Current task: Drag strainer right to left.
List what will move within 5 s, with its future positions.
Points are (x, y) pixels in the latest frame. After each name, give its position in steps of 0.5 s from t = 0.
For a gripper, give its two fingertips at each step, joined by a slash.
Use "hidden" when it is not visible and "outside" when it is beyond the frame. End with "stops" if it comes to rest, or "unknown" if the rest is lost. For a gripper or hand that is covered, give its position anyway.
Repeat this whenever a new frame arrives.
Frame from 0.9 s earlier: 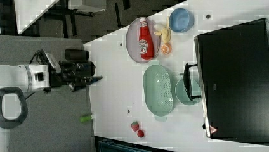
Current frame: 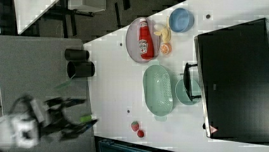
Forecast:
green oval strainer: (158, 90) (158, 90) (158, 90) (158, 90) (155, 91) (147, 93) (139, 94) (132, 94) (125, 93) (118, 92) (112, 93)
black robot gripper: (86, 100)/(98, 120) (135, 98)/(141, 116) (150, 86)/(155, 103) (155, 83)/(158, 100) (156, 84)/(158, 101) (147, 86)/(149, 101) (138, 87)/(140, 102) (130, 87)/(132, 101) (124, 87)/(125, 101) (118, 87)/(118, 100) (113, 87)/(114, 100)

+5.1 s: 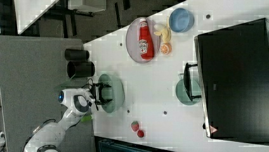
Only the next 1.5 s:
black robot gripper: (111, 87)/(113, 100) (93, 83)/(97, 98) (75, 80)/(80, 96) (65, 78)/(71, 94)

